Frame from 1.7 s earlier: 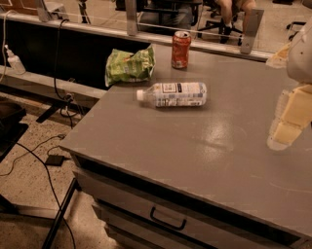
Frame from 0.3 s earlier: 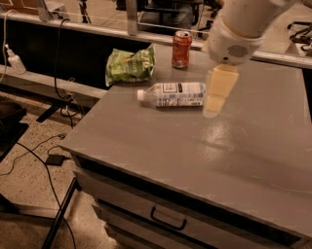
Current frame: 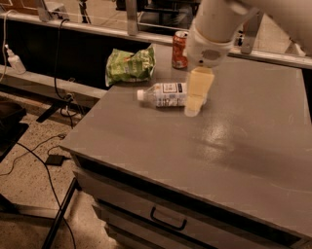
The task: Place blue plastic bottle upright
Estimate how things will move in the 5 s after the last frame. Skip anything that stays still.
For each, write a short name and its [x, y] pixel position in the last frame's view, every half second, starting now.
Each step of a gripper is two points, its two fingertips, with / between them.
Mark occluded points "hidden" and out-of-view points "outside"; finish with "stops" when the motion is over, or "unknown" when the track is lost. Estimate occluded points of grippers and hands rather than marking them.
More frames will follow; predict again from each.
clear plastic bottle with blue-white label: [174, 95] [174, 95] [174, 95] [174, 94] [176, 102] [178, 98] [186, 87] [194, 75] [194, 71] [191, 71] [182, 70]
robot gripper with yellow fingers: [191, 114]/[189, 56] [178, 116]/[178, 63] [170, 119]/[171, 70] [165, 122]/[166, 76] [162, 122]/[160, 92] [162, 115]/[160, 90] [168, 100]/[167, 76] [174, 86]/[173, 62] [174, 82]/[173, 58] [170, 81]/[170, 57] [163, 78]/[162, 54]

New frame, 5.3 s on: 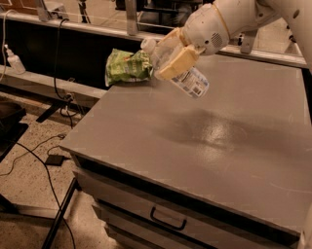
clear plastic bottle with blue-white label: [176, 69] [175, 69] [171, 68] [168, 63] [167, 60] [168, 69] [169, 80] [170, 83] [170, 83] [168, 84] [168, 86]
robot gripper with yellow fingers: [159, 76]/[158, 53] [158, 74]/[158, 51] [155, 69]/[156, 46] [153, 60]/[156, 40] [153, 56]/[156, 37] [156, 66]/[159, 46] [159, 77]/[163, 58] [161, 79]/[166, 60] [161, 80]/[166, 60] [163, 84]/[167, 55] [173, 91]/[172, 45]

